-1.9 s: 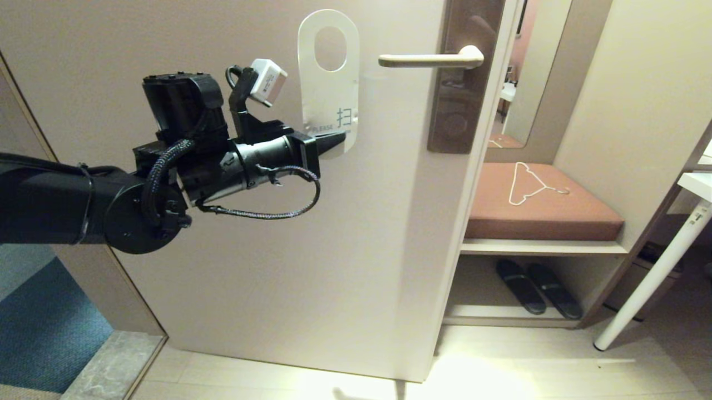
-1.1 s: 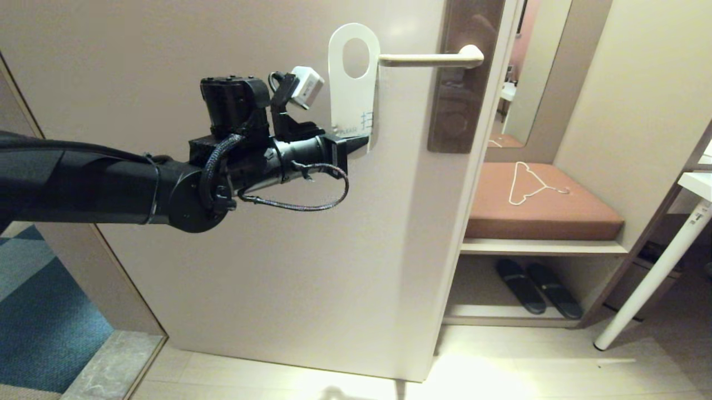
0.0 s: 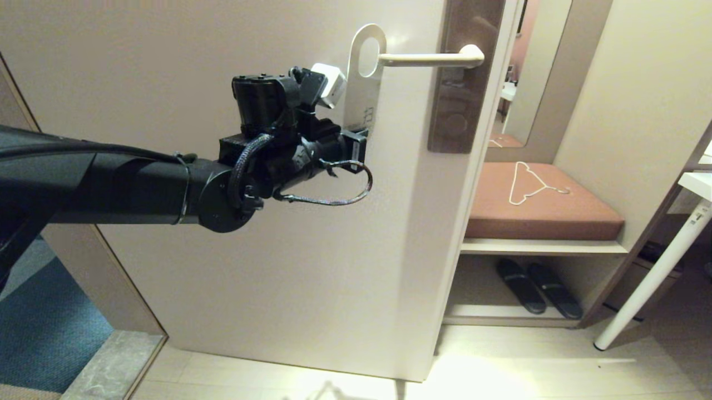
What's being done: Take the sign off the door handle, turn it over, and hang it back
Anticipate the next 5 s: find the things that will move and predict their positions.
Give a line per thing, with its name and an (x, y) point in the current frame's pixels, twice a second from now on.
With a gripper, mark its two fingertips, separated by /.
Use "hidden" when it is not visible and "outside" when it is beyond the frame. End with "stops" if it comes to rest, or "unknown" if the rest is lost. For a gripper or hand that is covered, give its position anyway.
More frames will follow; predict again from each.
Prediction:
door hanger sign: (363, 89) (372, 91) (383, 96) (402, 94) (420, 96) (422, 105) (408, 107) stops
robot's left gripper: (365, 133)/(366, 134) (372, 135)/(373, 136) (377, 139)/(379, 140) (391, 149)/(392, 149) (407, 136)/(408, 136) (411, 144)/(413, 144) (399, 139)/(427, 150) (389, 130)/(437, 147) (363, 150)/(420, 170) (348, 167)/(396, 186) (363, 157)/(364, 158)

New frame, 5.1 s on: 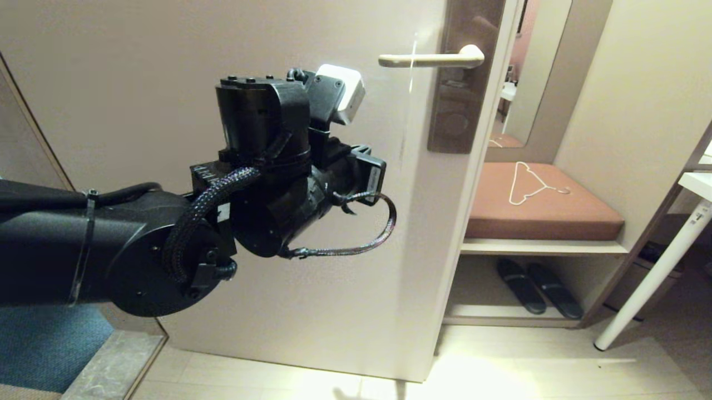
door hanger sign: (407, 107) (407, 107) (415, 106) (428, 106) (426, 106) (423, 106) (434, 106) (446, 105) (446, 104) (445, 104) (458, 103)
robot's left gripper: (364, 151)/(366, 152) (383, 134)/(384, 135) (407, 131)/(408, 132) (444, 143)/(446, 144) (431, 140)/(432, 140) (408, 128)/(409, 128) (429, 120)/(430, 120) (448, 126)/(450, 127) (440, 125)/(442, 126) (425, 120)/(426, 120) (448, 123)/(449, 124)

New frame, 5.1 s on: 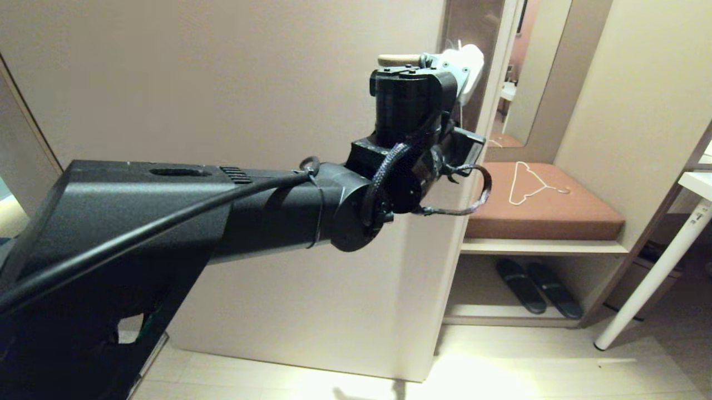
robot's left gripper: (452, 126)/(453, 126) (459, 134)/(461, 135) (479, 123)/(481, 123) (479, 134)/(481, 135) (481, 121)/(483, 122) (444, 157)/(445, 158) (290, 229)/(291, 230) (173, 244)/(174, 244) (87, 317)/(89, 317) (15, 398)/(17, 398) outside/(1, 398)

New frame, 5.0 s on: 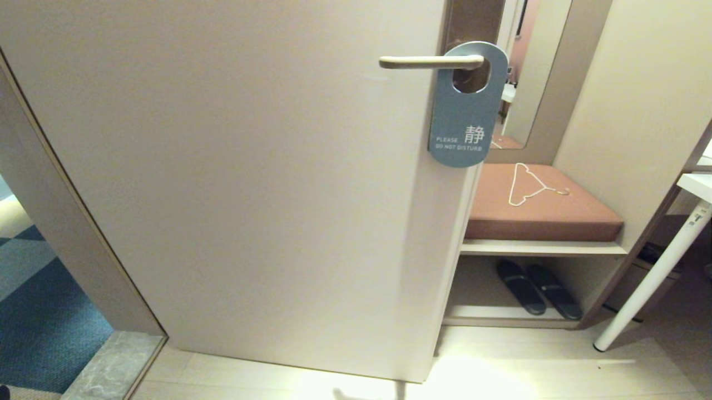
robot's left gripper: outside/(1, 398) outside outside outside stops

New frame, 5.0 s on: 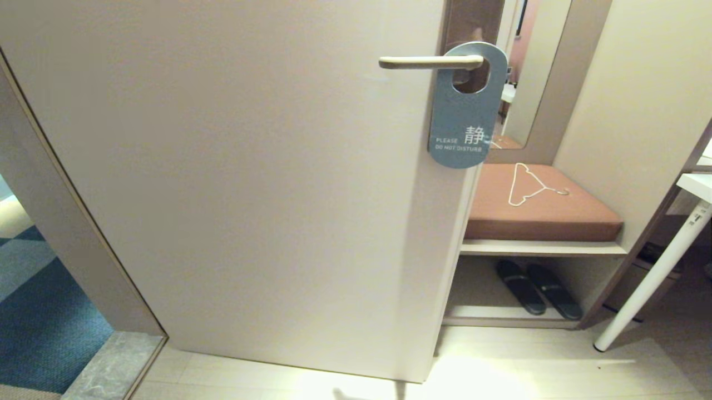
robot's right gripper: outside outside (641, 151)/(644, 150) (572, 148)/(603, 136) (539, 152)/(567, 138) (537, 153)/(548, 139) (529, 147)/(528, 135) (506, 136)/(507, 124) (495, 134)/(497, 123) (474, 130)/(476, 120) (456, 127)/(459, 117)

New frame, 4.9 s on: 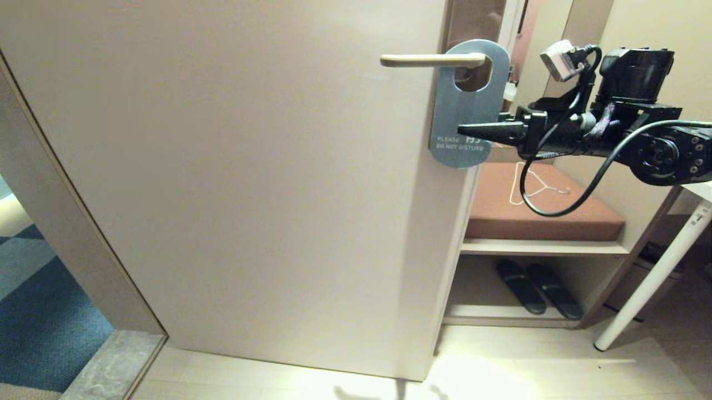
door hanger sign: (469, 103) (469, 102) (469, 102) (469, 102) (468, 100) (466, 97) (466, 100) (449, 98) (435, 94) (421, 89) (408, 84)
robot's right gripper: (459, 126)/(462, 116) (442, 128)/(446, 117) (443, 131)/(443, 119) (442, 133)/(441, 121) (441, 130)/(441, 126) (441, 128)/(441, 127) (441, 130)/(441, 129) (423, 131)/(423, 131) (416, 125)/(417, 124) (407, 109)/(408, 108) (386, 112)/(387, 111)

